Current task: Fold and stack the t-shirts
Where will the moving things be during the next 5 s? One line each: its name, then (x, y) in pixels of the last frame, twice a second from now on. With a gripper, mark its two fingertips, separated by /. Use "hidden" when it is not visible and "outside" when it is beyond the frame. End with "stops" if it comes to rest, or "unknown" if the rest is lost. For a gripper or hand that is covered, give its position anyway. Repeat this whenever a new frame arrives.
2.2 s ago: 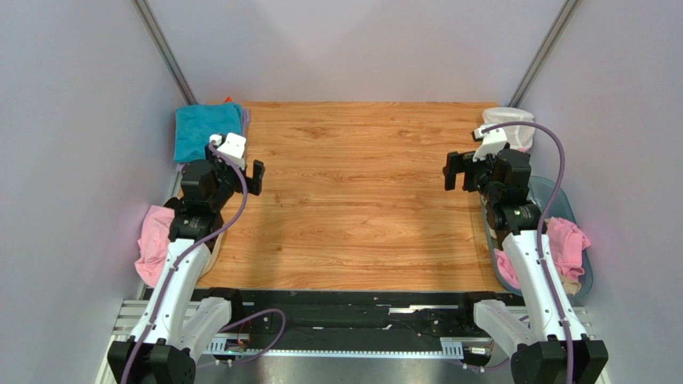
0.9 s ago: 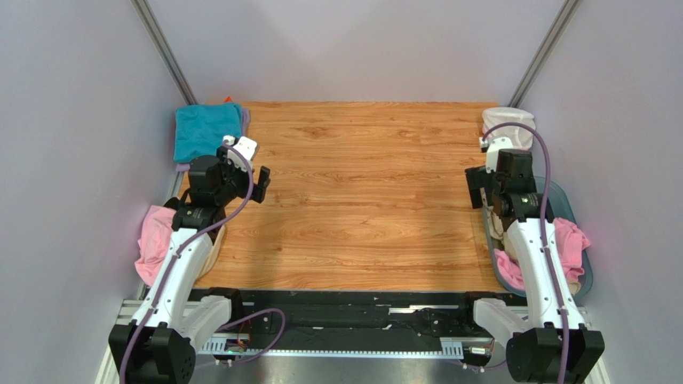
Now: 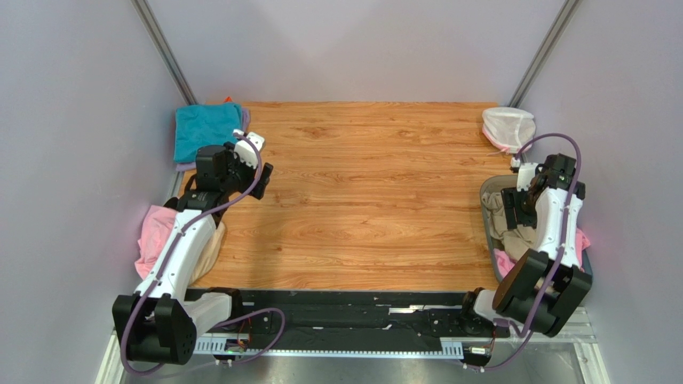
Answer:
tan t-shirt: (523, 231) (523, 231) (525, 212) (509, 163) (439, 162) (386, 198) stops
robot's left gripper: (243, 166)/(268, 180) (242, 167)/(266, 179) (242, 167)/(266, 179) (239, 163)/(264, 176) (237, 160)/(262, 172) (241, 160)/(265, 173) (304, 174)/(319, 195) (358, 173)/(368, 195) (378, 189)/(386, 210) (378, 196)/(383, 208) (379, 194)/(383, 206)
robot's right gripper: (510, 228)/(532, 226) (507, 224)/(526, 223) (519, 210)/(519, 210) (564, 99)/(564, 99) (442, 110)/(442, 110) (382, 149)/(394, 135) (403, 189)/(423, 170) (429, 199)/(452, 182) (462, 210)/(489, 197) (460, 220)/(485, 208) (458, 223)/(483, 211)

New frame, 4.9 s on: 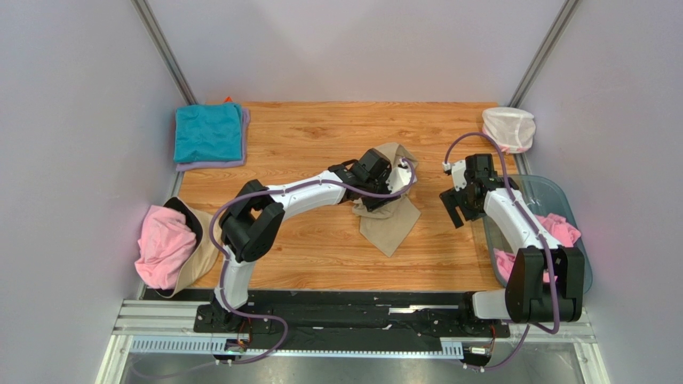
tan t-shirt: (384, 201) (384, 201) (384, 198) (382, 192) (367, 195) (364, 196) stops
translucent blue plastic bin: (537, 236) (537, 236) (534, 234) (528, 230) (513, 223) (515, 218) (527, 214) (536, 229) (538, 235) stops
pink t-shirt: (542, 256) (542, 256) (540, 253) (536, 247) (522, 240) (525, 234) (537, 228) (544, 247) (544, 254) (539, 255) (539, 255)
robot's left gripper: (379, 194)/(383, 207) (381, 191)/(381, 191) (378, 191)/(378, 191) (336, 144)/(336, 144) (313, 138)/(313, 138) (313, 140)/(313, 140) (314, 144)/(314, 144) (315, 143)/(315, 143) (314, 149)/(314, 149) (316, 151)/(316, 151) (309, 153)/(309, 153)
robot's right gripper: (458, 223)/(483, 212) (459, 224)/(483, 213) (459, 224)/(483, 213) (449, 215)/(473, 206) (432, 200)/(455, 191) (457, 210)/(470, 205) (476, 205)/(478, 204) (486, 213)/(488, 213) (483, 219)/(513, 219) (473, 188)/(506, 184) (412, 210)/(434, 196)

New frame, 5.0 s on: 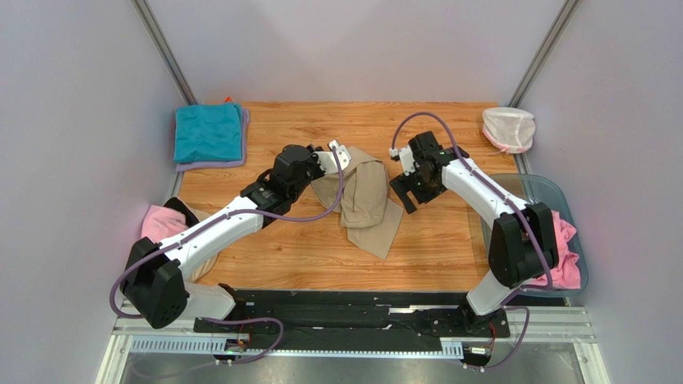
tan t-shirt: (362, 198) (362, 198) (362, 198) (362, 199) (365, 192) (371, 175) (377, 148) (382, 133) (385, 159) (374, 193) (383, 223)
robot's left gripper: (308, 153)/(308, 153) (306, 153)/(306, 153) (307, 154)/(307, 154) (307, 154)/(307, 154) (297, 148)/(297, 148) (267, 110)/(267, 110) (227, 78)/(227, 78) (222, 77)/(222, 77) (205, 80)/(205, 80) (144, 135)/(144, 135) (229, 109)/(229, 109)
robot's right gripper: (410, 211)/(431, 197) (400, 217)/(417, 205) (394, 211)/(407, 201) (395, 209)/(399, 206) (414, 207)/(414, 207) (450, 150)/(450, 150) (486, 112)/(486, 112) (530, 79)/(530, 79) (536, 94)/(536, 94) (570, 135)/(570, 135) (513, 137)/(513, 137)

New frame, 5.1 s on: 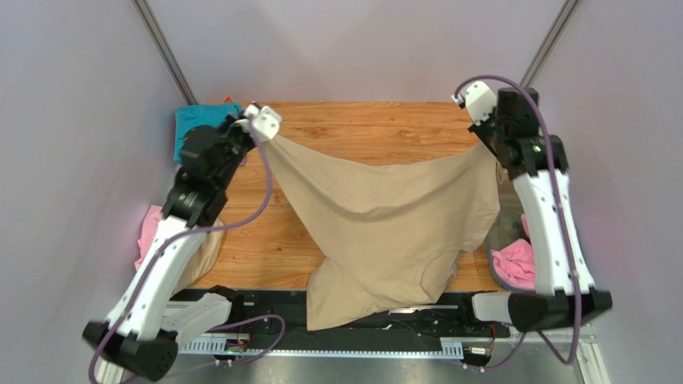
tan t-shirt: (384, 227) (385, 206) (385, 206) (385, 206) (385, 206) (385, 206) (385, 206) (385, 206) (385, 205) (386, 200) (386, 196)
robot's left gripper: (244, 112)/(244, 112) (276, 125)/(276, 125) (276, 121)/(276, 121) (280, 132)/(280, 132) (282, 134)/(282, 134) (281, 137)/(281, 137) (280, 141)/(280, 141) (279, 145)/(279, 145) (276, 145)/(276, 145) (271, 143)/(271, 143) (271, 147)/(271, 147)
robot's right gripper: (501, 134)/(501, 134) (453, 150)/(470, 137) (401, 199)/(416, 177) (364, 263)/(365, 245) (344, 286)/(343, 273) (332, 295)/(331, 284) (324, 294)/(323, 287) (321, 290)/(321, 290) (327, 275)/(327, 275) (342, 233)/(342, 233) (367, 217)/(367, 217)

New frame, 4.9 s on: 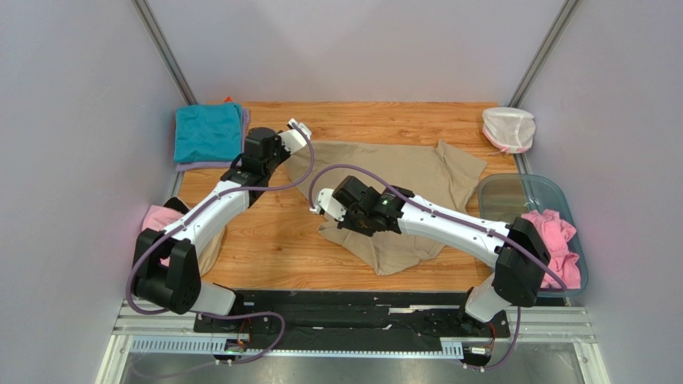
tan t-shirt: (387, 199) (382, 178) (355, 137) (381, 128) (391, 156) (376, 157) (366, 71) (378, 125) (365, 161) (371, 153) (386, 189)
robot's left gripper: (271, 145)/(271, 145) (261, 122)/(261, 122) (234, 80)/(234, 80) (194, 94)/(194, 94) (170, 110)/(170, 110) (212, 55)/(212, 55) (185, 1)/(185, 1) (239, 123)/(239, 123) (227, 124)/(227, 124) (182, 98)/(182, 98) (140, 128)/(140, 128)
robot's right gripper: (362, 223)/(362, 223) (427, 125)/(427, 125) (494, 63)/(494, 63) (567, 52)/(567, 52) (660, 59)/(660, 59) (570, 7)/(570, 7) outside (490, 85)/(490, 85) (502, 105)/(502, 105) (573, 79)/(573, 79) (644, 118)/(644, 118)

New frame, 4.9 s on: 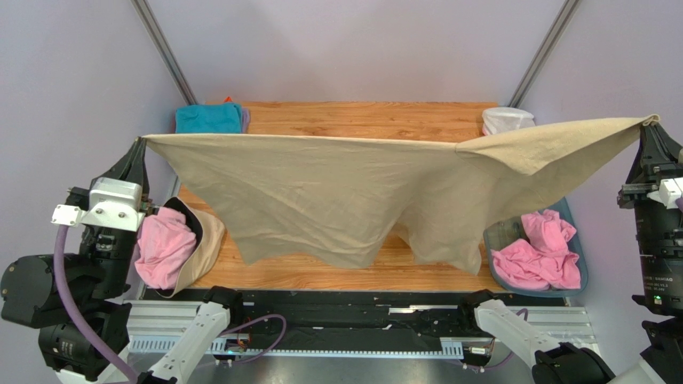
tan t-shirt: (390, 192) (361, 166) (379, 78) (379, 102) (370, 182) (358, 163) (361, 84) (376, 115) (367, 177) (362, 188) (361, 193)
robot's left gripper: (144, 133)/(144, 133) (181, 25)/(181, 25) outside (165, 53)/(165, 53) (114, 126)/(114, 126) (192, 34)/(192, 34) outside (219, 111)/(219, 111) (237, 188)/(237, 188) (240, 225)/(240, 225) (237, 242)/(237, 243)
robot's right gripper: (646, 119)/(646, 119) (583, 31)/(583, 31) outside (598, 24)/(598, 24) (607, 114)/(607, 114) (554, 34)/(554, 34) outside (519, 100)/(519, 100) (474, 194)/(474, 194) (457, 227)/(457, 227) (455, 247)/(458, 243)

